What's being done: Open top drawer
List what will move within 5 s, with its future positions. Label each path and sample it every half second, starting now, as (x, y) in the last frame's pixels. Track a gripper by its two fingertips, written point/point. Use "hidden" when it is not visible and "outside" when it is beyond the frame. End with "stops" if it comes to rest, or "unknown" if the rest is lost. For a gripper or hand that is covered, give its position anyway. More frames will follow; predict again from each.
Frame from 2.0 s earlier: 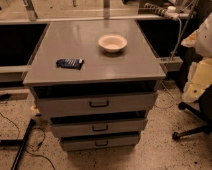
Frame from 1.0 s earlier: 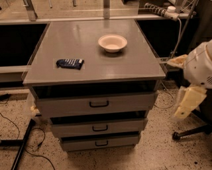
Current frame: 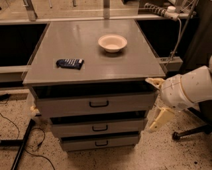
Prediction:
robot gripper: (146, 80)/(149, 131) (136, 87)/(139, 136) (129, 89)/(130, 135) (126, 89)/(126, 132) (128, 88)/(127, 128) (130, 86)/(128, 125) (132, 86)/(129, 124) (132, 86)/(128, 120) (130, 89)/(127, 112) (130, 92)/(128, 105) (130, 94)/(128, 105)

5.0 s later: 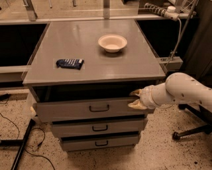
gray drawer with black handle: (96, 103) (96, 103) (96, 103) (96, 104) (96, 106) (97, 108) (97, 109) (97, 109) (97, 109) (97, 110) (97, 113)
robot gripper: (130, 94)/(128, 105) (129, 94)/(128, 105) (129, 94)/(128, 105) (130, 94)/(128, 111) (131, 99)/(130, 111) (132, 104)/(131, 112) (132, 105)/(131, 113) (131, 104)/(131, 115) (131, 102)/(130, 122) (131, 106)/(131, 119) (132, 113)/(132, 121)

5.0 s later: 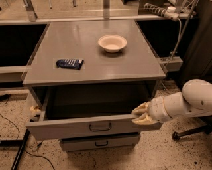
gray drawer with black handle: (97, 113) (97, 115) (97, 117) (98, 116) (97, 116) (98, 119) (98, 123) (98, 124) stops
robot gripper: (132, 113)/(132, 121) (133, 115)/(133, 123) (135, 117)/(134, 126) (135, 115)/(135, 135) (136, 108)/(141, 146) (142, 117)/(144, 145) (143, 127)/(143, 138) (144, 130)/(144, 141) (144, 131)/(144, 142) (144, 131)/(145, 145) (143, 129)/(148, 154)

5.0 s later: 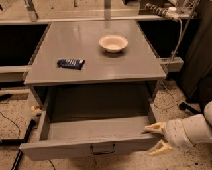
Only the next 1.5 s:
gray drawer with black handle: (99, 125) (99, 126) (99, 130) (100, 137)
robot gripper: (143, 129)/(148, 154) (151, 128)/(156, 165) (156, 136)/(159, 168) (159, 150)/(161, 168)

